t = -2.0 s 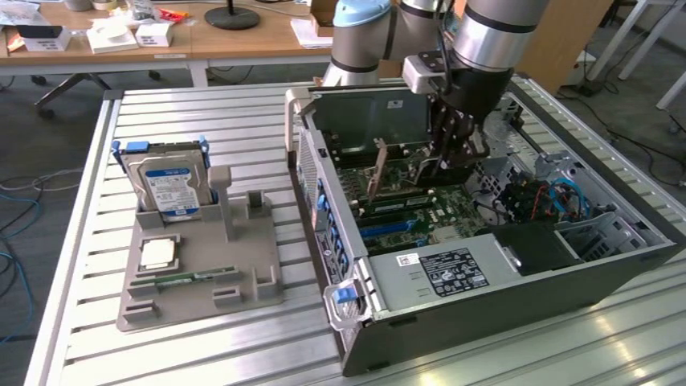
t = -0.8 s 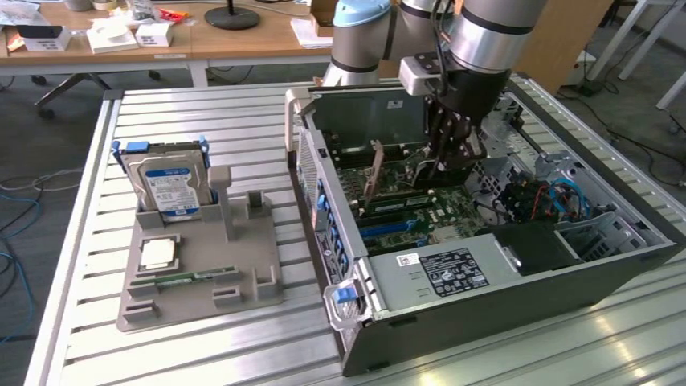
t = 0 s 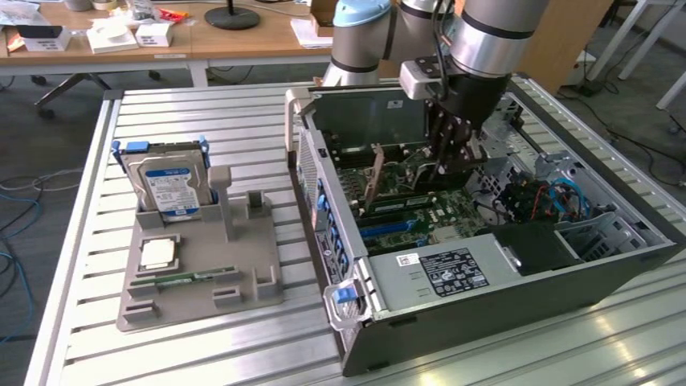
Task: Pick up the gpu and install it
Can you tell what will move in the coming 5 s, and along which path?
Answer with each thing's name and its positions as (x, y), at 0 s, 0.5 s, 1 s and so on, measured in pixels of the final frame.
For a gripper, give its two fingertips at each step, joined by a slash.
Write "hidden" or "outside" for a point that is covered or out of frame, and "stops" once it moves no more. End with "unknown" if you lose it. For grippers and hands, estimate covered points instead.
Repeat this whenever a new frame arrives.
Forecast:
graphics card with metal bracket: (420, 176) (419, 179) (417, 183) (416, 187) (414, 189) (413, 190) (411, 191) (410, 191) stops
gripper: (432, 169)/(437, 177) (431, 172)/(436, 180) (430, 175)/(435, 183) (429, 179)/(434, 187) (428, 182)/(432, 190) (428, 183)/(432, 191) (425, 183)/(429, 191) stops

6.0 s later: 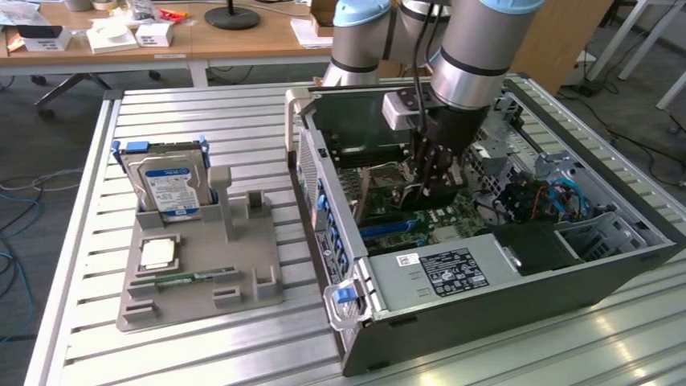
graphics card with metal bracket: (404, 197) (401, 197) (398, 199) (395, 200) (393, 202) stops
gripper: (419, 189)/(423, 198) (416, 190)/(420, 198) (413, 191)/(417, 199) (411, 193)/(415, 202) (409, 194)/(413, 202) stops

